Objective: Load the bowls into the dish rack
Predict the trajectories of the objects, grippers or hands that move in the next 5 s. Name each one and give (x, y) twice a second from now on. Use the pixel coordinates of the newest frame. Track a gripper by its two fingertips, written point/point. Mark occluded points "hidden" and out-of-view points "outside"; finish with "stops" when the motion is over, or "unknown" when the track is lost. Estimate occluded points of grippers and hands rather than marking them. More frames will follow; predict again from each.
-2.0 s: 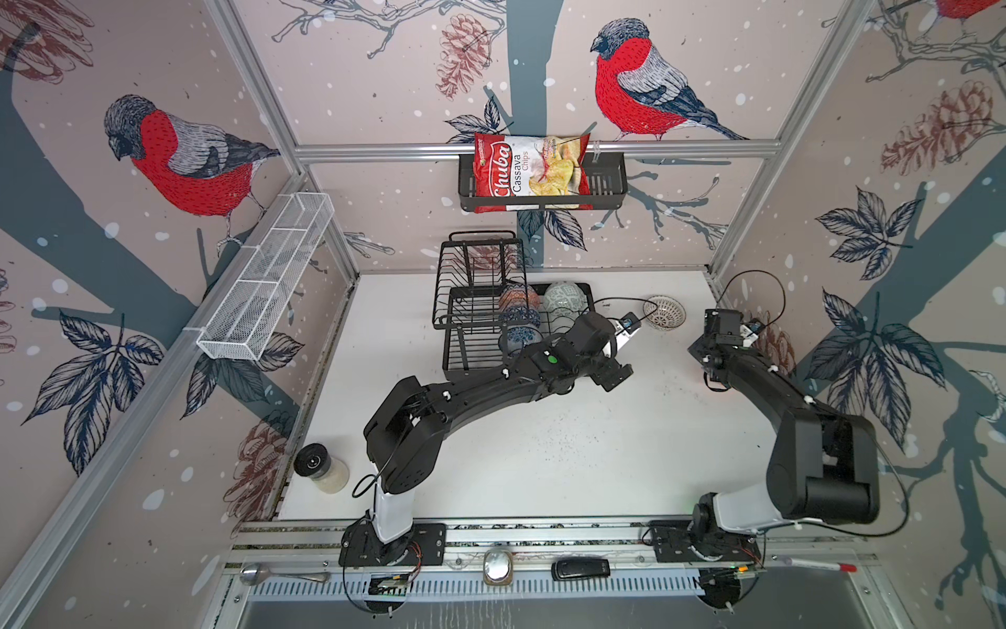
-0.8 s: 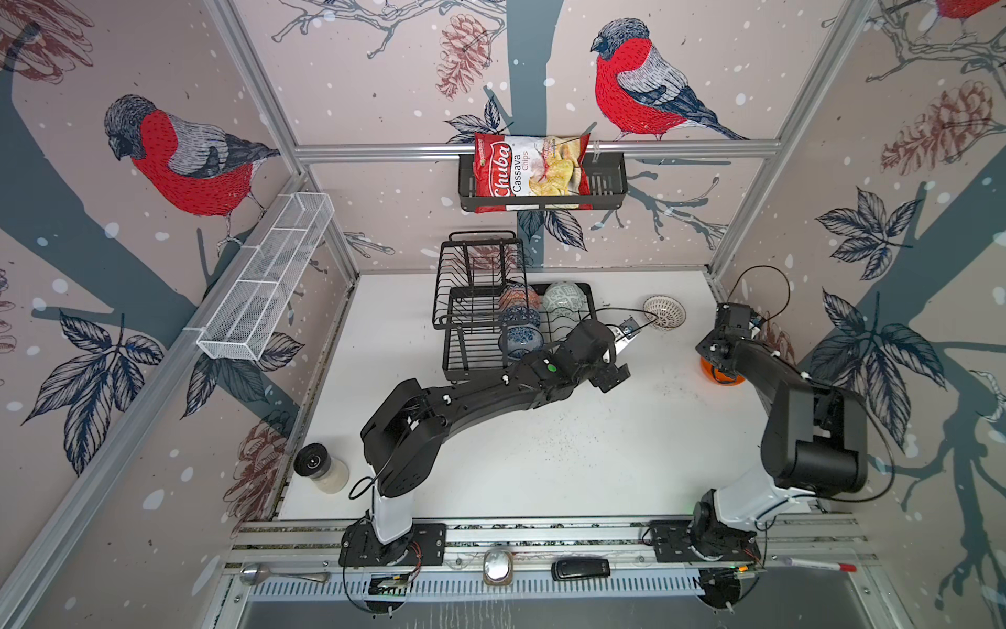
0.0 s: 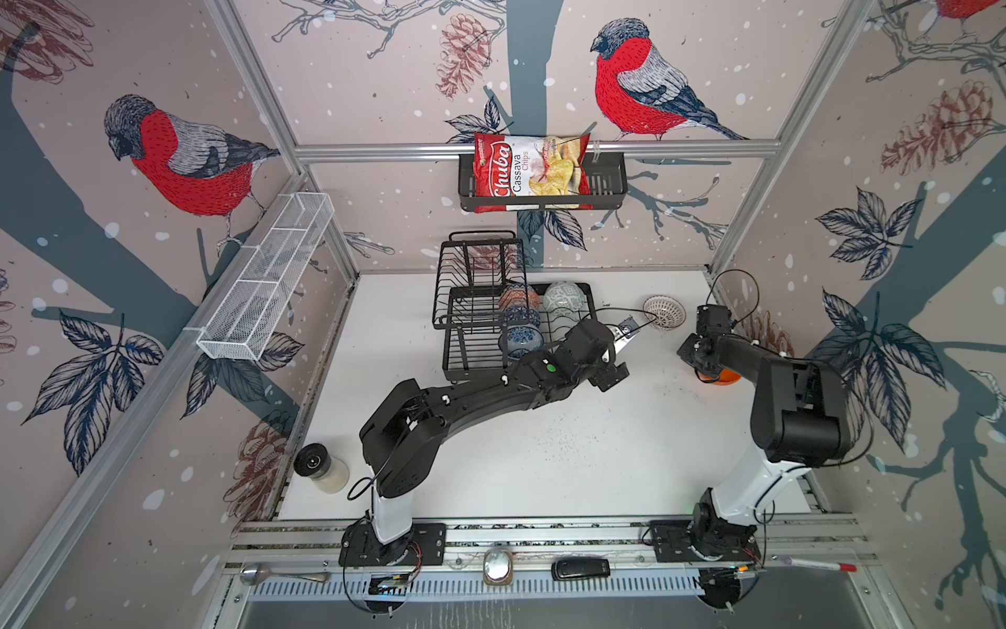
orange bowl: (718, 366) (711, 369) (677, 371) (661, 370) (652, 368) (651, 368) (649, 368) (649, 368) (649, 368) (647, 362) (638, 345)
robot's left gripper: (595, 328)/(622, 363) (590, 326)/(617, 360) (573, 311)/(603, 342) (567, 308)/(599, 337) (568, 307)/(600, 336) (574, 313)/(605, 343) (576, 314)/(607, 345) (577, 315)/(608, 345) (578, 316)/(609, 345) (581, 314)/(613, 342) (588, 316)/(616, 335)
robot's right gripper: (691, 356)/(701, 363) (695, 353)/(698, 355) (653, 360)/(655, 361) (634, 363)/(637, 363) (627, 356)/(642, 361) (649, 350)/(677, 364) (659, 369)/(689, 386) (659, 375)/(688, 391) (658, 379)/(668, 386) (664, 379)/(666, 381) (656, 349)/(658, 351)

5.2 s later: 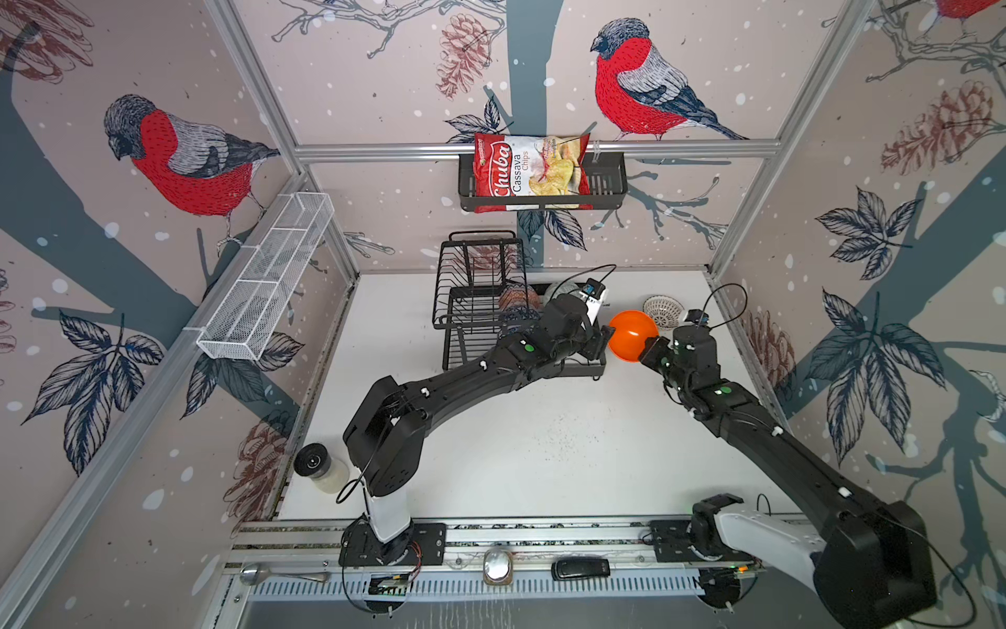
orange bowl: (632, 335) (618, 326) (614, 330) (599, 320) (579, 305) (553, 286) (549, 286) (547, 285) (544, 283) (541, 279) (547, 274)
robot's left gripper: (590, 317)/(614, 331) (595, 320)/(605, 324) (595, 318)/(598, 320) (578, 312)/(582, 314) (559, 293)/(563, 294) (525, 282)/(529, 282) (520, 282)/(524, 282) (521, 283)/(526, 282) (520, 282)/(525, 282) (518, 285)/(523, 284) (522, 284)/(536, 284)
robot's right gripper: (647, 340)/(650, 342) (633, 329)/(636, 331) (629, 334)/(632, 335) (612, 317)/(631, 328) (610, 300)/(639, 321) (612, 271)/(624, 301) (566, 251)/(568, 280) (555, 243)/(552, 265) (552, 252)/(550, 261) stops

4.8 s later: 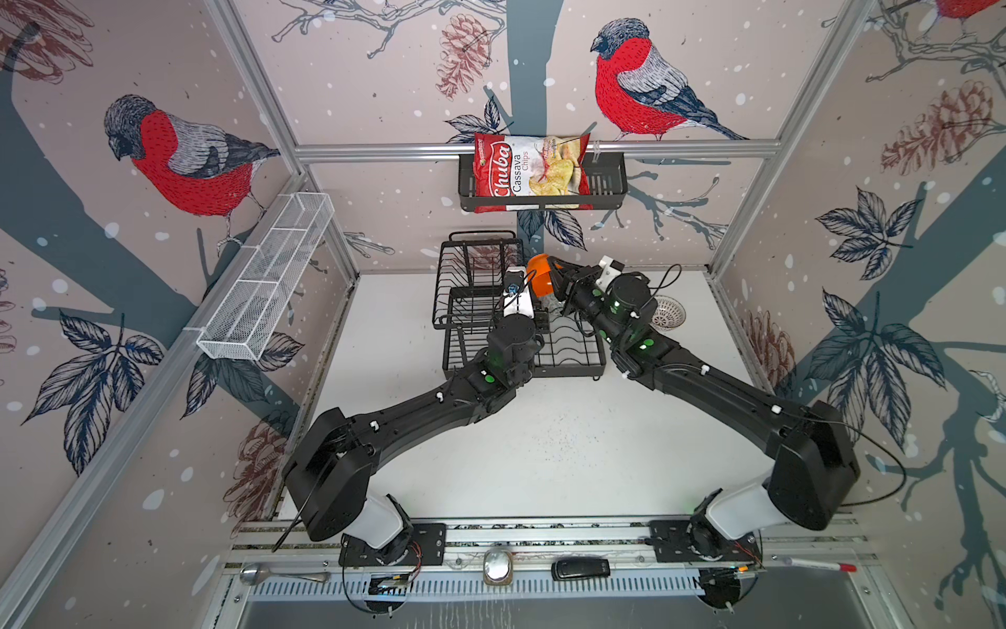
orange bowl: (542, 277) (553, 270) (584, 265) (595, 277) (599, 294) (586, 292) (564, 297) (560, 305) (560, 307) (560, 311) (560, 315)
robot's left gripper: (521, 284)/(531, 284) (524, 283)/(547, 285) (526, 283)/(570, 294) (524, 267)/(565, 281) (504, 281)/(543, 301) stops
robot's right gripper: (549, 258)/(548, 260) (557, 256)/(556, 258) (597, 249)/(596, 251) (622, 261)/(621, 263) (609, 279)/(608, 281) (594, 277)/(593, 279) (571, 281)/(571, 283) (566, 290)/(566, 292) (566, 293)/(566, 295) stops

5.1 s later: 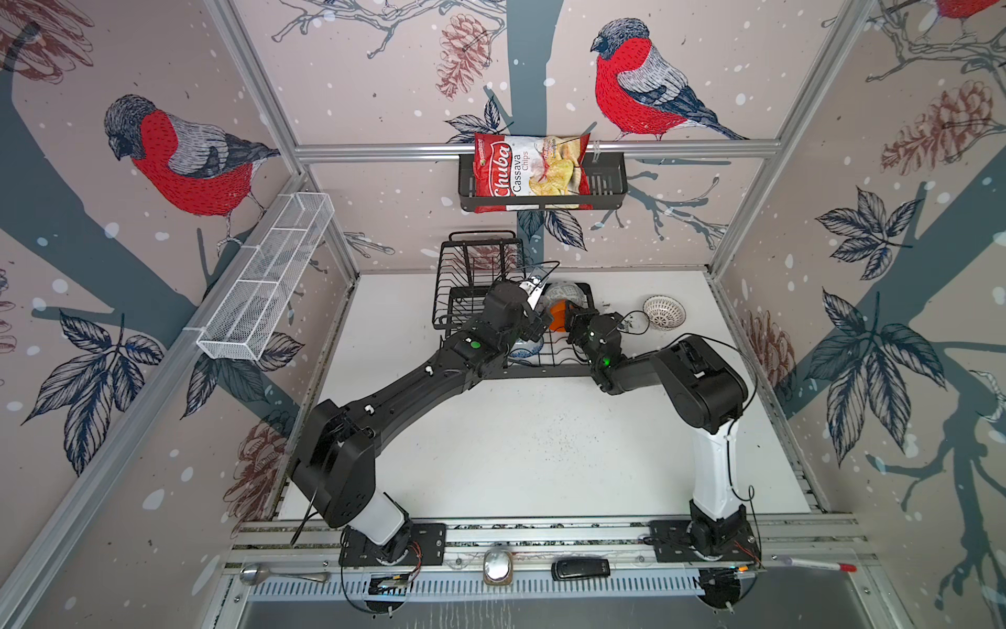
robot's left gripper: (508, 284)/(544, 307) (508, 284)/(543, 306) (507, 283)/(542, 306) (507, 283)/(542, 305) (508, 283)/(543, 306) (508, 284)/(543, 306) (508, 284)/(544, 306) (508, 284)/(544, 306) (511, 287)/(546, 311) (530, 296)/(563, 324) (542, 299)/(574, 328)
robot's right gripper: (567, 302)/(566, 303) (567, 304)/(567, 306) (566, 303)/(566, 305) (563, 304)/(562, 309) (562, 303)/(561, 310) (565, 300)/(563, 308) (570, 298)/(567, 309) (577, 290)/(572, 310) (605, 265)/(607, 295) (638, 288)/(661, 316) (654, 301)/(681, 326)

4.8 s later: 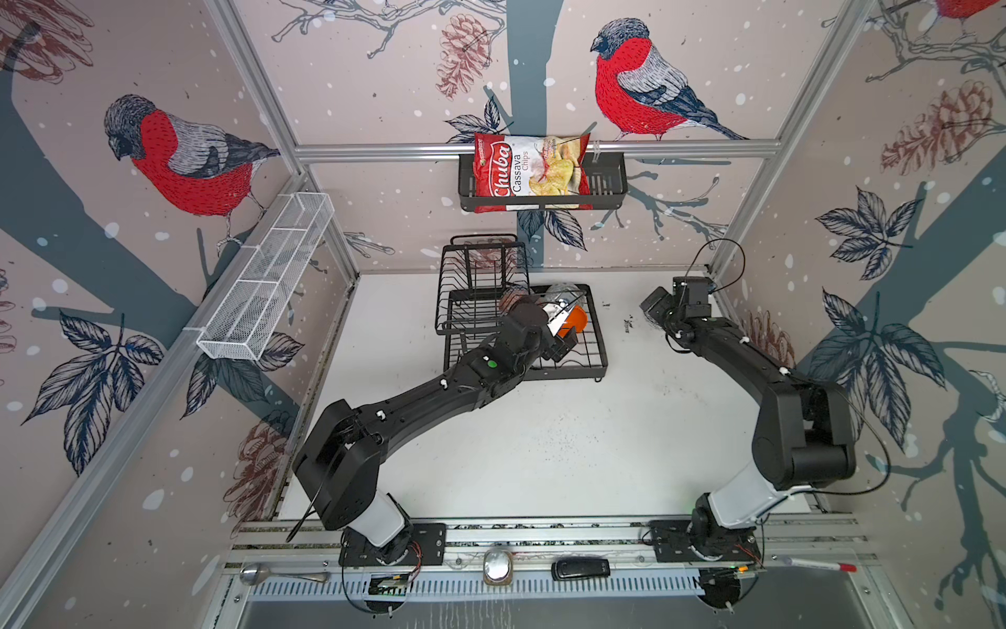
white patterned bowl: hidden hidden (663, 311) (661, 316) (652, 318) (635, 314) (614, 303) (588, 294) (574, 295) (566, 303) (560, 302)
robot's left gripper: (540, 299)/(573, 328) (544, 299)/(576, 328) (545, 298)/(577, 327) (545, 298)/(577, 327) (542, 299)/(575, 327) (538, 293)/(574, 317) (534, 288)/(572, 306) (522, 289)/(561, 302) (523, 291)/(554, 299) stops
robot's right gripper: (648, 299)/(675, 325) (670, 311)/(694, 336) (668, 314)/(683, 329) (671, 326)/(675, 329) (668, 335)/(671, 337) (647, 328)/(650, 330) (630, 312)/(633, 314) (599, 296)/(601, 297) (592, 301)/(594, 302) (583, 307)/(586, 308) (576, 306)/(579, 307)

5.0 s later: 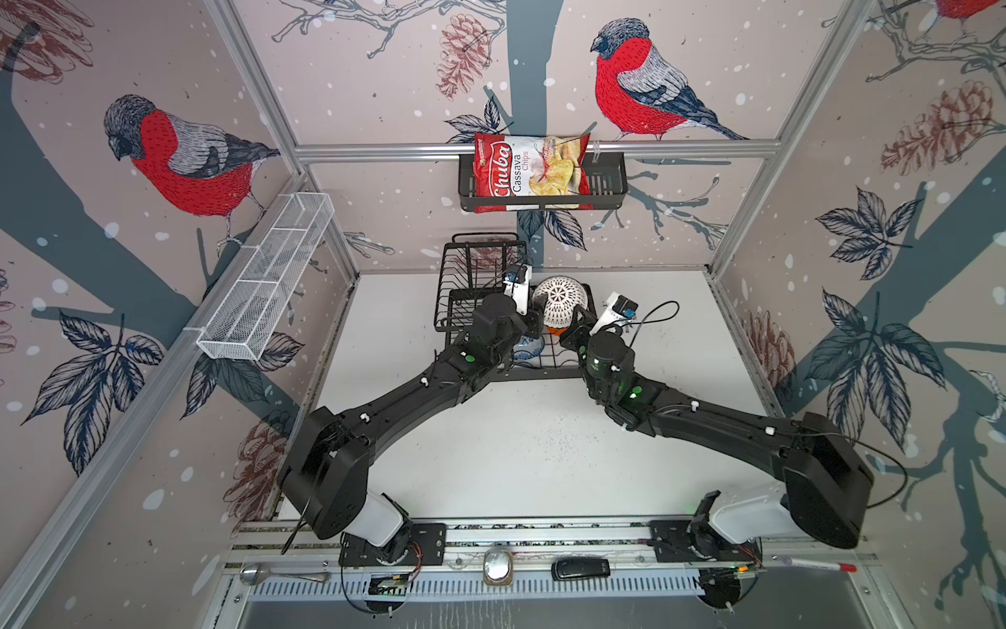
white patterned bowl: (560, 302) (557, 312) (562, 345) (564, 353) (563, 354) (563, 354) (560, 355) (560, 355) (560, 355) (562, 355) (572, 355)
robot's left gripper: (527, 292)/(547, 297) (523, 294)/(543, 299) (521, 294)/(542, 299) (521, 293)/(541, 298) (507, 289)/(538, 295) (499, 286)/(541, 293) stops
robot's right gripper: (576, 306)/(579, 307) (575, 298)/(583, 302) (592, 293)/(597, 296) (579, 303)/(596, 315) (559, 317)/(584, 327) (557, 337)/(582, 342) (550, 342)/(572, 345) (548, 345)/(571, 346) (549, 347)/(571, 347) (551, 346)/(569, 346) (565, 346)/(583, 348)

